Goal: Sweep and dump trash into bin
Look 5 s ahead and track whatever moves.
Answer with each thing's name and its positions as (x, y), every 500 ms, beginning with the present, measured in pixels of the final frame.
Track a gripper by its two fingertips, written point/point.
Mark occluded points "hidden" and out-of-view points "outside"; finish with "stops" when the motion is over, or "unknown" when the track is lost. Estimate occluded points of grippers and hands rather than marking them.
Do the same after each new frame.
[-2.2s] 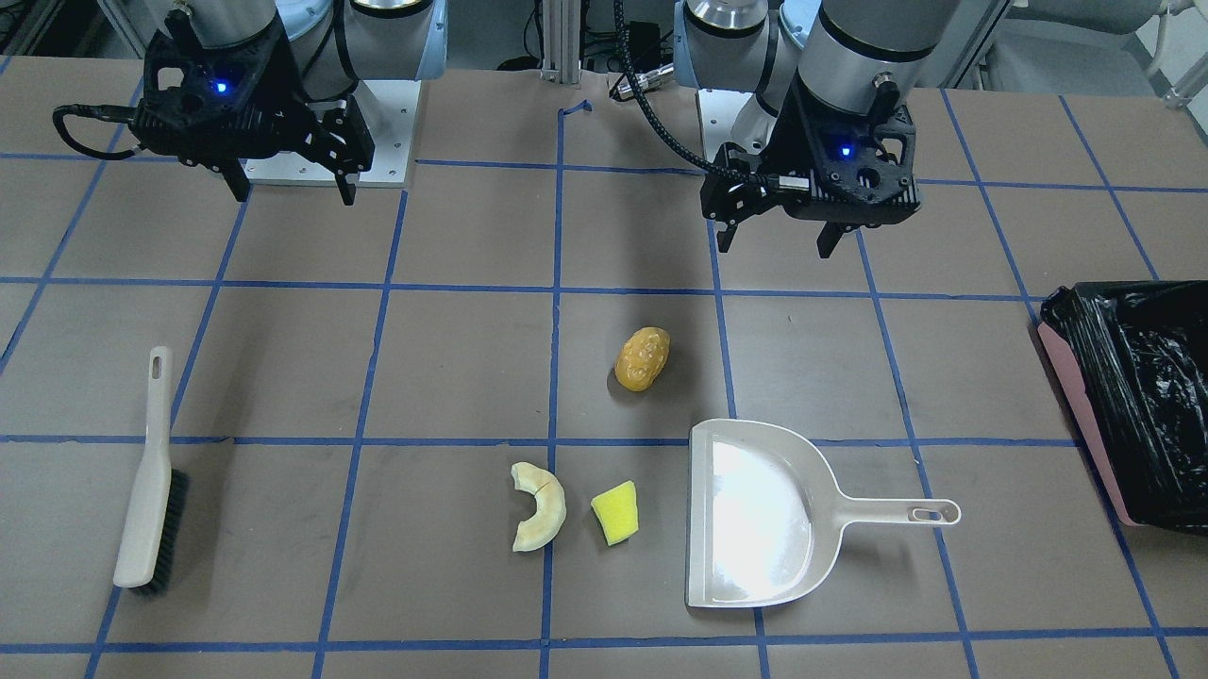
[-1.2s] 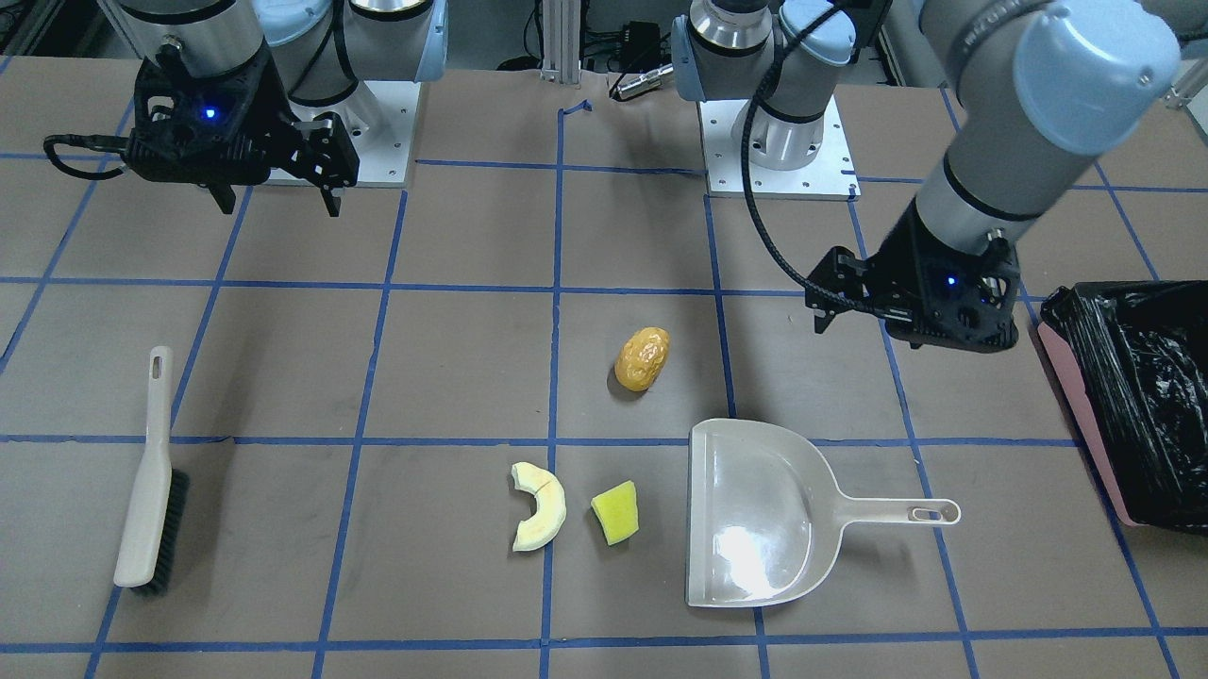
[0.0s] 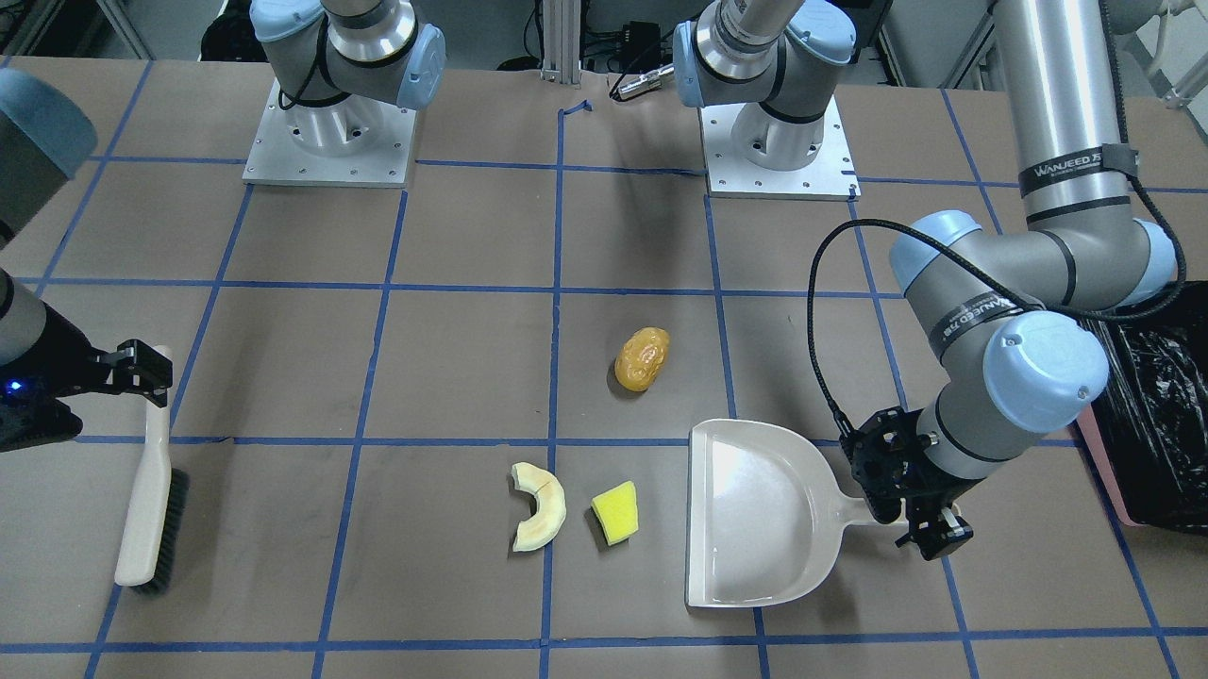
white hand brush: (149, 483) (149, 483) (149, 483) (149, 483) (154, 485) (159, 487) (221, 481) (352, 464) (424, 460) (478, 459) (540, 463)
pale curved fruit slice: (542, 507) (542, 507) (542, 507) (542, 507) (542, 507) (542, 507) (542, 507) (542, 507) (544, 509) (547, 510) (570, 515)
robot's left gripper: (898, 540)/(863, 471) (905, 539)/(879, 470) (907, 538)/(884, 469) (896, 529)/(879, 476) (893, 520)/(885, 494) (889, 519)/(882, 493) (885, 516)/(879, 491) (884, 516)/(878, 490) (885, 516)/(878, 490) (881, 514)/(874, 489) (875, 514)/(867, 488)
robot's right gripper: (162, 400)/(72, 416) (195, 406)/(116, 420) (205, 401)/(131, 414) (191, 393)/(139, 402) (176, 388)/(154, 392) (173, 392)/(152, 396) (241, 400)/(220, 403) (385, 374)/(365, 373) (474, 349)/(455, 347) (510, 356)/(491, 353) (574, 372)/(556, 368)

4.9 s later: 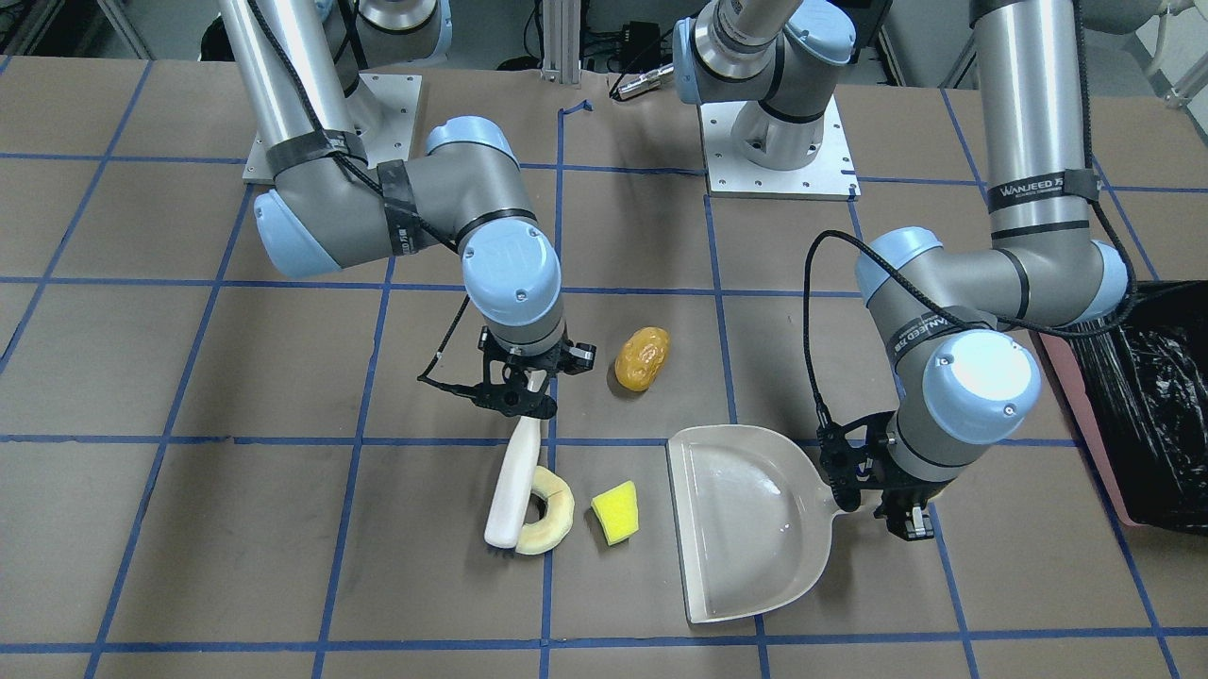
white hand brush: (517, 458) (599, 474) (667, 467) (700, 454) (694, 438) (651, 426) (594, 387) (561, 354) (572, 347) (584, 339) (603, 334)
white dustpan: (764, 517) (759, 517) (759, 517) (760, 516) (764, 513) (780, 494) (784, 446) (780, 406) (771, 392) (762, 378) (755, 368)
pale curved fruit slice: (549, 511) (624, 526) (690, 527) (725, 523) (731, 515) (749, 500) (753, 451) (750, 414) (740, 400) (730, 386) (723, 375)
yellow sponge piece: (615, 511) (671, 531) (733, 547) (766, 553) (772, 549) (789, 532) (794, 480) (789, 440) (780, 425) (770, 411) (762, 400)
robot's left gripper: (877, 514)/(869, 488) (871, 513)/(864, 487) (872, 513)/(864, 487) (870, 512)/(863, 486) (876, 512)/(869, 486) (892, 496)/(886, 471) (895, 447)/(888, 423) (887, 392)/(881, 369) (870, 360)/(864, 339) (861, 362)/(855, 341) (857, 363)/(851, 342)
robot's right gripper: (552, 368)/(534, 364) (635, 382)/(617, 378) (715, 381)/(696, 376) (750, 368)/(731, 363) (738, 352)/(719, 346) (696, 330)/(677, 323) (629, 303)/(609, 298) (585, 247)/(566, 242) (593, 241)/(575, 236) (613, 251)/(596, 246) (633, 266)/(617, 261)

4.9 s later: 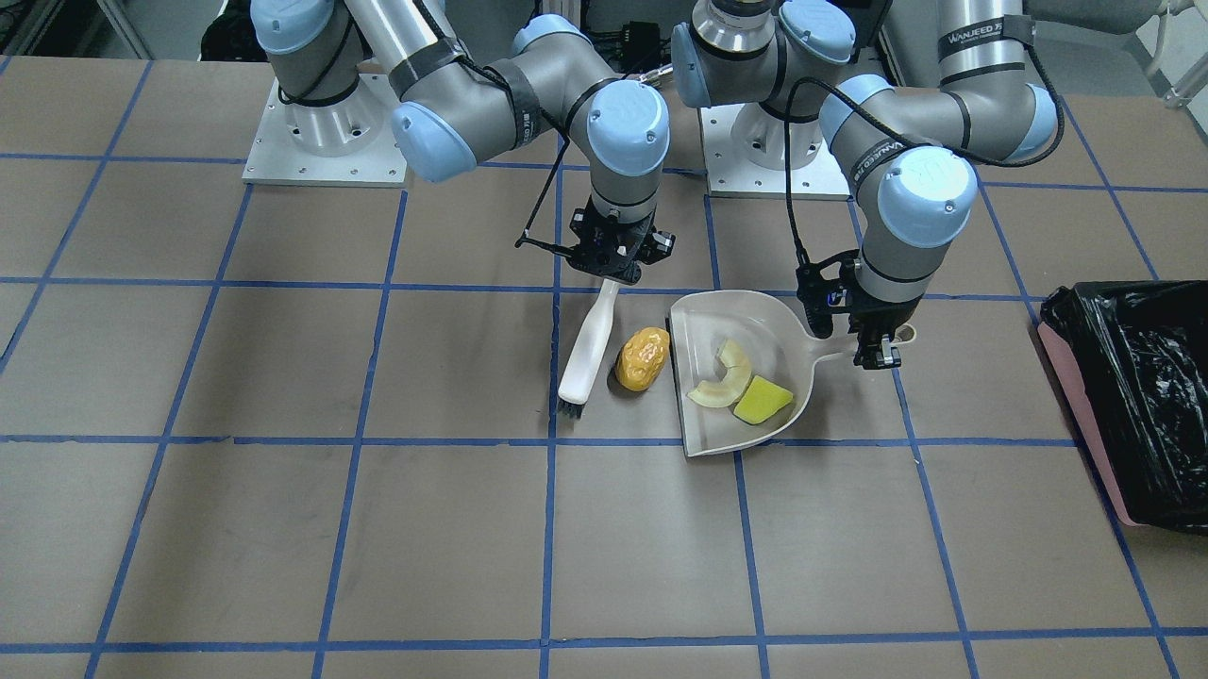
white hand brush: (593, 334) (629, 335) (671, 334) (692, 335) (631, 351) (570, 367) (426, 421) (257, 485) (191, 498) (130, 510) (115, 519)
white dustpan: (755, 368) (755, 368) (755, 368) (761, 369) (787, 375) (814, 381) (905, 372) (1020, 356) (1114, 317) (1197, 282) (1204, 274)
golden potato: (642, 358) (662, 365) (692, 385) (727, 409) (762, 416) (798, 422) (904, 414) (1031, 400) hidden hidden hidden
pale curved fruit slice: (723, 375) (723, 375) (732, 391) (750, 412) (778, 418) (806, 423) (902, 411) (1023, 392) (1118, 349) (1202, 311) hidden
yellow sponge piece: (762, 400) (762, 400) (769, 396) (784, 392) (814, 397) (843, 402) (941, 391) (1059, 373) hidden hidden hidden
robot's left gripper: (857, 363)/(851, 342) (856, 363)/(850, 342) (856, 362)/(850, 341) (859, 362)/(853, 341) (871, 369)/(863, 348) (906, 374)/(896, 353) (1005, 367)/(991, 345) (1133, 338)/(1115, 317) outside outside outside
robot's right gripper: (628, 263)/(612, 258) (657, 265)/(641, 261) (732, 272)/(715, 267) (746, 264)/(729, 258) (718, 244)/(701, 237) (634, 263)/(615, 256) (493, 326)/(471, 321) (315, 374)/(291, 371) (224, 404)/(201, 403) (183, 410)/(161, 408) (166, 420)/(144, 419)

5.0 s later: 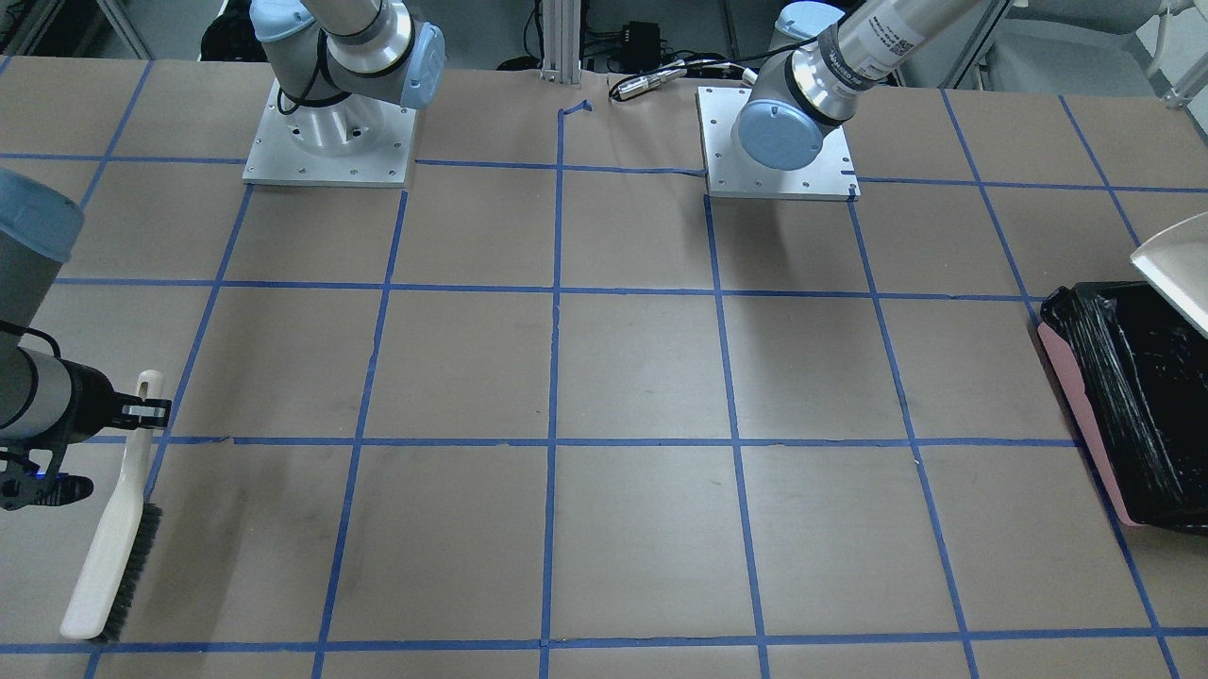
robot's right gripper: (166, 420)/(144, 419) (175, 415)/(153, 415) (176, 416)/(154, 415) (174, 434)/(137, 433) (176, 436)/(97, 433) (145, 405)/(59, 399) (122, 343)/(26, 334) (185, 291)/(81, 281) (247, 269)/(143, 259) (267, 254)/(162, 248) (286, 254)/(185, 250)

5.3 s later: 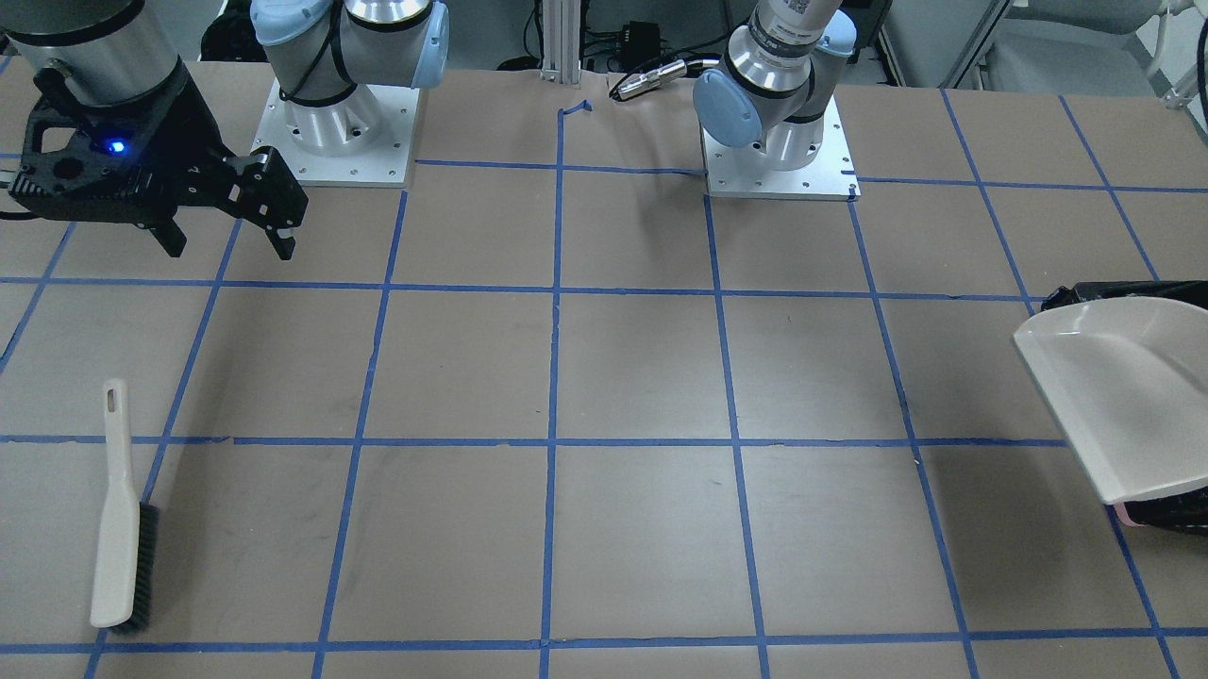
white dustpan: (1138, 394) (1026, 432) (913, 470) (845, 494) (820, 504) (801, 513) (796, 518) (790, 527) (784, 530) (778, 525) (772, 521)
robot's left gripper: outside (1127, 444)/(1106, 417) (1014, 468)/(998, 441) (982, 477)/(967, 450) (960, 486)/(946, 459) (929, 509)/(917, 481) (924, 514)/(912, 486) (914, 538)/(903, 510) (904, 544)/(900, 517) (899, 541)/(895, 514) (885, 539)/(881, 512)

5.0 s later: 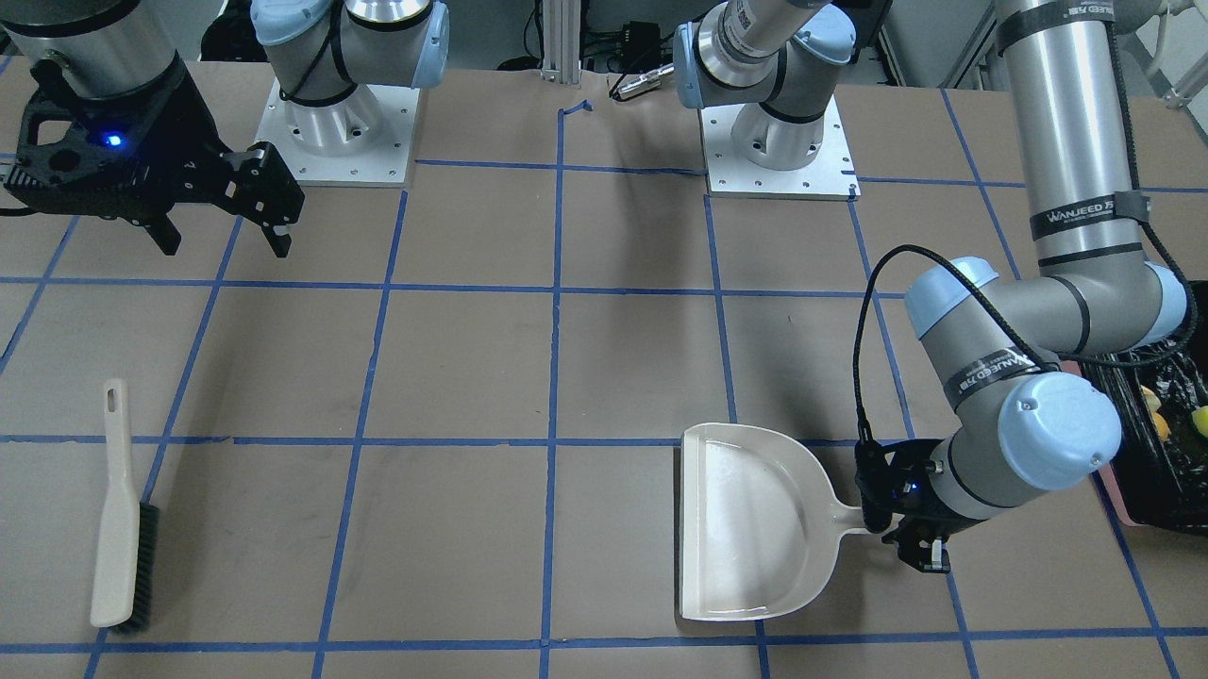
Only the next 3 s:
robot's left gripper: (885, 539)/(881, 512) (893, 549)/(884, 503) (899, 500)/(875, 445) (879, 363)/(822, 316) (851, 279)/(767, 246) (850, 271)/(762, 239) (860, 266)/(766, 240)

